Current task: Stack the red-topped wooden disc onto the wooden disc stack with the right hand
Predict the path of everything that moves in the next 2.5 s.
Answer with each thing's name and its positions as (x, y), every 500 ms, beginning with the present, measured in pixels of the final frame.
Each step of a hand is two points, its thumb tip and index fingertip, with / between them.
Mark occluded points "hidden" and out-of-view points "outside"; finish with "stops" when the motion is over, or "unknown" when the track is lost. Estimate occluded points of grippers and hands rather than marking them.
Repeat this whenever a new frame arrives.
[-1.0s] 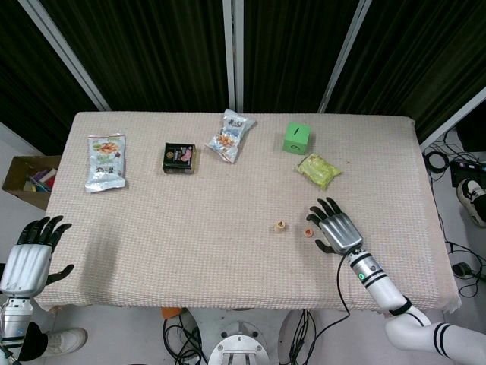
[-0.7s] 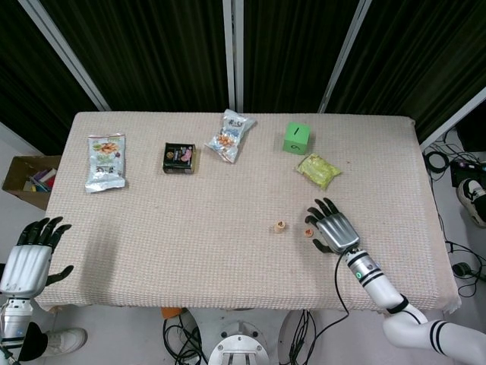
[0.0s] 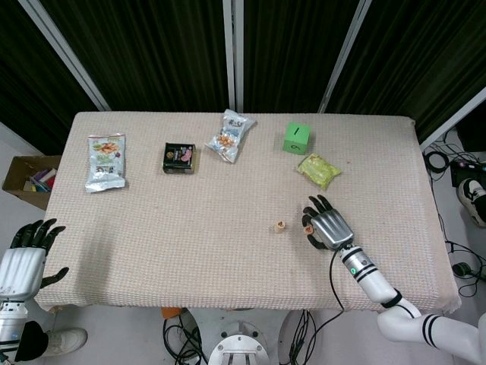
red-topped wooden disc: (308, 230) (291, 220) (284, 221) stops
right robot hand: (308, 236)/(305, 225) (292, 227)/(286, 215) (285, 227)/(279, 217) (283, 227)/(277, 218) (283, 227)/(274, 212) (331, 219)/(322, 195)

